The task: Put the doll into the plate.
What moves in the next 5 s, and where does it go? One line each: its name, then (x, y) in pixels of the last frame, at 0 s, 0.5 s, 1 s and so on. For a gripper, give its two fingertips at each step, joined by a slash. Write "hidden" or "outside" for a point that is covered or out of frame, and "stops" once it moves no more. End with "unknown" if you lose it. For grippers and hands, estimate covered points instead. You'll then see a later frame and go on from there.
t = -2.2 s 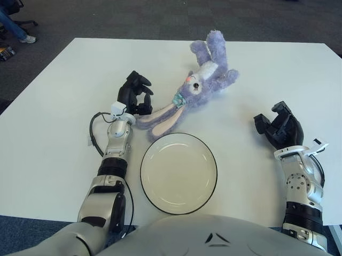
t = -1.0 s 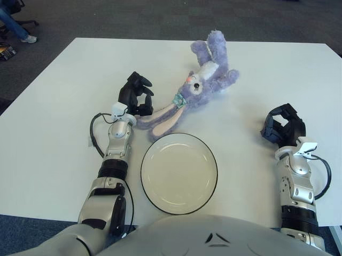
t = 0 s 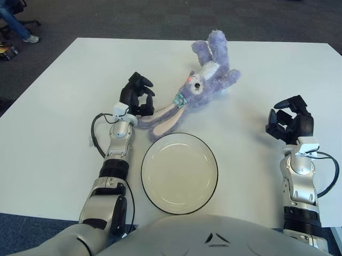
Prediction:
right gripper: (272, 109)/(274, 107) (269, 110)/(271, 108) (258, 112)/(263, 107) (240, 115)/(251, 103) (234, 115)/(244, 92) (229, 115)/(236, 81) (224, 115)/(229, 70) (221, 117)/(224, 68) (217, 121)/(214, 70) (215, 117)/(207, 69) (213, 114)/(202, 66)

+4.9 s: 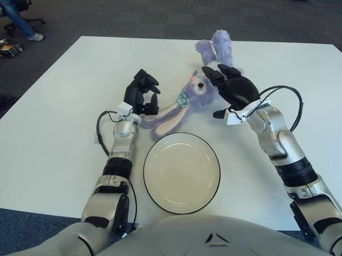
right gripper: (213, 115)/(202, 67) (212, 110)/(204, 60) (211, 107)/(203, 57) (209, 109)/(198, 60) (210, 113)/(194, 68) (211, 116)/(192, 73) (210, 114)/(191, 71) (206, 110)/(189, 68) (202, 105)/(187, 65) (200, 101)/(187, 69) (200, 98)/(189, 72)

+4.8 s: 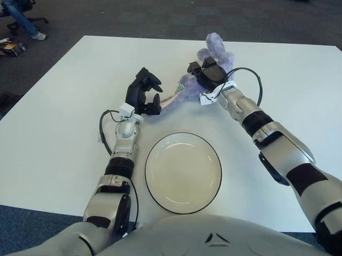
purple plush rabbit doll: (201, 77) (203, 78) (204, 79) (208, 81) (215, 82) (221, 83) (224, 82) (222, 86) (214, 94) (207, 101) (200, 111)
right gripper: (200, 99)/(189, 71) (200, 98)/(190, 73) (201, 99)/(191, 74) (204, 100)/(194, 75) (209, 100)/(202, 74) (214, 101)/(208, 72) (218, 100)/(213, 69) (217, 105)/(213, 72) (215, 113)/(208, 79) (212, 121)/(204, 85) (210, 132)/(200, 94)

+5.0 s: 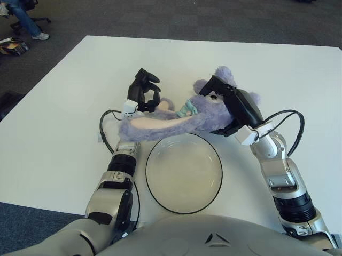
purple plush rabbit doll: (200, 111) (189, 138) (182, 153) (181, 156) (181, 158) (181, 159) (179, 160) (177, 161) (178, 158) (178, 156) (179, 156)
cream plate with dark rim: (182, 173) (182, 173) (181, 178) (180, 179) (178, 179) (177, 179) stops
right gripper: (210, 132)/(200, 94) (210, 143)/(189, 107) (211, 150)/(185, 117) (211, 152)/(183, 123) (210, 154)/(182, 128) (209, 155)/(181, 132) (205, 157)/(178, 135) (197, 159)/(171, 141) (191, 161)/(166, 150) (189, 161)/(166, 153) (189, 161)/(168, 154)

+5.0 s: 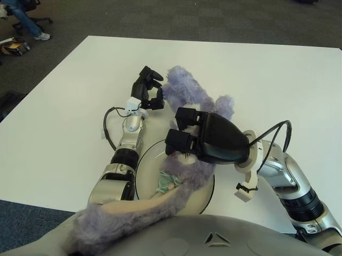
purple plush rabbit doll: (179, 156) (182, 149) (183, 147) (183, 145) (181, 147) (176, 150) (174, 151) (175, 154) (176, 157) (178, 156) (182, 151)
left gripper: (160, 87)/(162, 88) (161, 88)/(164, 88) (162, 88)/(164, 88) (162, 88)/(164, 89) (163, 89)/(166, 90) (163, 90)/(166, 90) (162, 91)/(165, 91) (163, 91)/(166, 91) (164, 91)/(166, 92) (164, 92)/(168, 94) (165, 92)/(170, 94)
right gripper: (189, 161)/(168, 154) (186, 155)/(165, 148) (185, 153)/(162, 149) (185, 153)/(162, 150) (186, 156)/(162, 152) (183, 160)/(159, 154) (182, 162)/(156, 150) (188, 160)/(149, 138) (195, 159)/(143, 126) (207, 160)/(154, 112) (213, 159)/(161, 108)

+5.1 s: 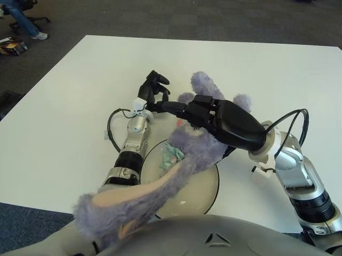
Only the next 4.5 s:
purple plush rabbit doll: (183, 150) (195, 145) (201, 154) (202, 155) (204, 155) (204, 155) (201, 150) (199, 141) (196, 132) (194, 125)
right gripper: (215, 159)/(162, 107) (228, 161)/(177, 107) (247, 167)/(183, 117) (250, 167)/(183, 116) (252, 167)/(185, 116) (252, 167)/(185, 116) (242, 158)/(186, 107) (232, 139)/(195, 99) (223, 120)/(204, 91) (215, 105)/(211, 84)

